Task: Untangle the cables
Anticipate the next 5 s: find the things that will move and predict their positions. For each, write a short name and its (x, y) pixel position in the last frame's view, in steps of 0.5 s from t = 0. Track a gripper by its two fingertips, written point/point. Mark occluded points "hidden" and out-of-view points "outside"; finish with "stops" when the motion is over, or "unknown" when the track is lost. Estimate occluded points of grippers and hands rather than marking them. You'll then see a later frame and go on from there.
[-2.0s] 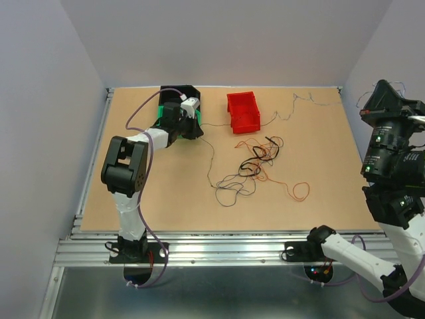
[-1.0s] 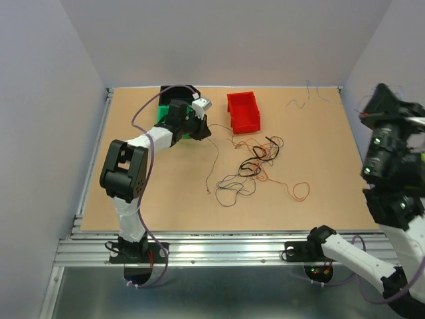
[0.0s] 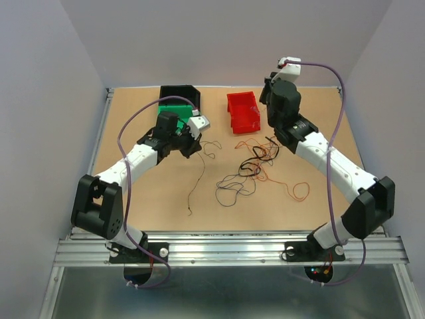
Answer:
thin lavender wire: (258, 106) (242, 105) (242, 100) (246, 100) (245, 101) (242, 102) (240, 105) (242, 110) (242, 111) (244, 118) (244, 122)
robot's left gripper: (202, 148)/(202, 148) (204, 150)/(204, 150) (205, 150)/(205, 150) (205, 150)/(205, 150) (205, 150)/(205, 150) (206, 151)/(206, 151) (207, 153)/(207, 153) stops
robot's right gripper: (271, 81)/(271, 81) (260, 87)/(260, 87) (261, 75)/(261, 75) (267, 68)/(267, 68) (259, 77)/(259, 77) (250, 98)/(250, 98) (245, 97)/(245, 97) (240, 108)/(240, 108) (239, 107)/(243, 108) (240, 95)/(249, 95) (245, 99)/(245, 99)

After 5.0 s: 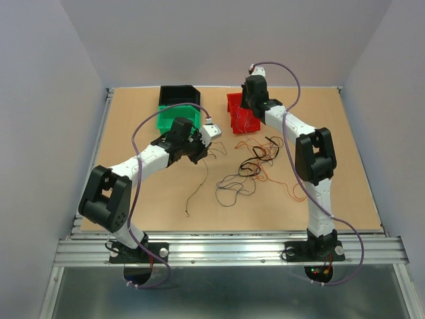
thin lavender wire: (244, 122) (252, 128) (253, 129) (253, 129) (253, 129) (253, 129) (253, 128) (252, 121) (246, 113) (241, 111) (240, 111)
robot's right gripper: (245, 99)/(245, 99) (242, 95)/(245, 95) (249, 107)/(264, 108) (270, 129)/(282, 133) (273, 125)/(282, 131) (268, 127)/(275, 133) (271, 128)/(271, 128) (272, 112)/(272, 112) (254, 101)/(254, 101) (244, 95)/(244, 95) (240, 97)/(240, 97)

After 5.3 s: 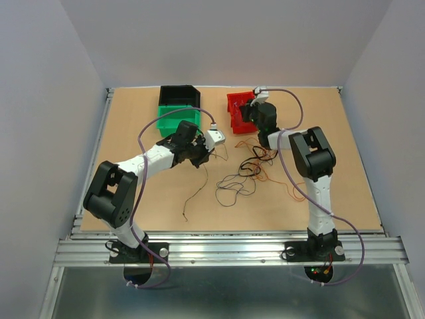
thin lavender wire: (240, 110) (239, 111) (238, 110) (239, 113) (239, 114) (239, 114) (240, 114) (240, 116) (241, 120) (243, 126) (245, 131)
robot's right gripper: (240, 106)/(240, 106) (239, 108)/(239, 108) (235, 110)/(240, 109) (237, 107)/(244, 106) (241, 106)/(241, 106) (231, 105)/(231, 105) (232, 113)/(232, 113) (233, 113)/(236, 112) (234, 102)/(240, 101) (234, 108)/(246, 106) (242, 96)/(259, 92)

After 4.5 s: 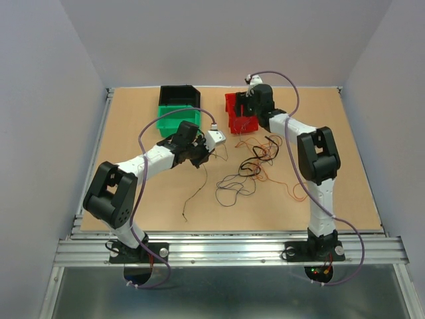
thin brown wire: (205, 173) (205, 170) (202, 128) (198, 89) (184, 106) (177, 121) (176, 119) (182, 118) (187, 124) stops
robot's left gripper: (208, 160)/(208, 160) (207, 154)/(207, 154) (196, 105)/(196, 105) (189, 65)/(189, 65) (177, 89)/(177, 89) (172, 124)/(172, 124) (166, 120)/(166, 120) (174, 119)/(174, 119) (177, 130)/(177, 131) (169, 109)/(174, 114) (167, 109)/(174, 118)
robot's right gripper: (234, 108)/(246, 106) (242, 96)/(259, 92) (247, 127)/(262, 124) (247, 124)/(263, 121) (248, 127)/(263, 124) (247, 127)/(262, 124) (246, 128)/(261, 125) (246, 131)/(261, 128) (246, 133)/(261, 130) (246, 133)/(261, 130) (223, 131)/(235, 127)

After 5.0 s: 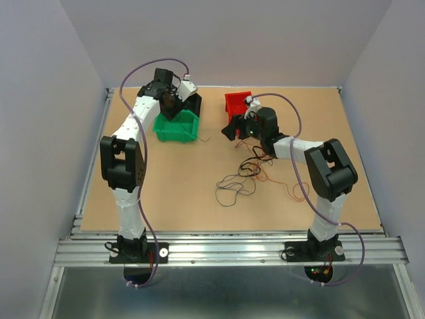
robot's left gripper: (167, 108)/(174, 116) (173, 95)/(184, 104) (179, 104)/(180, 105) (177, 110)/(177, 110) (173, 115)/(173, 115) (171, 125)/(171, 125) (169, 120)/(169, 120) (160, 119)/(166, 123) (159, 102)/(169, 109) (210, 114)/(218, 123) (217, 127)/(225, 134)
robot's right gripper: (222, 131)/(233, 127) (218, 131)/(230, 127) (219, 130)/(231, 126) (220, 130)/(232, 126) (221, 131)/(233, 126) (221, 130)/(233, 126) (221, 131)/(233, 127) (234, 135)/(249, 133) (246, 138)/(257, 136) (252, 137)/(263, 135) (254, 154)/(254, 154)

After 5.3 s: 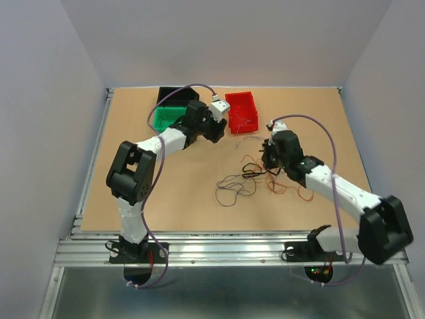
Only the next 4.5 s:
thin lavender wire: (245, 131) (245, 131) (245, 131) (245, 127) (244, 114) (244, 100) (241, 107) (234, 122) stops
robot's left gripper: (216, 127)/(224, 135) (225, 128)/(234, 137) (232, 138)/(240, 147) (236, 141)/(236, 141) (239, 141)/(239, 141) (234, 112)/(234, 112) (230, 117)/(230, 117) (218, 132)/(218, 132) stops
robot's right gripper: (263, 158)/(263, 158) (254, 158)/(270, 155) (263, 138)/(279, 138) (270, 137)/(287, 138) (271, 137)/(288, 138) (270, 138)/(286, 139) (269, 139)/(285, 140) (262, 126)/(275, 127) (252, 115)/(261, 115) (256, 125)/(258, 125)

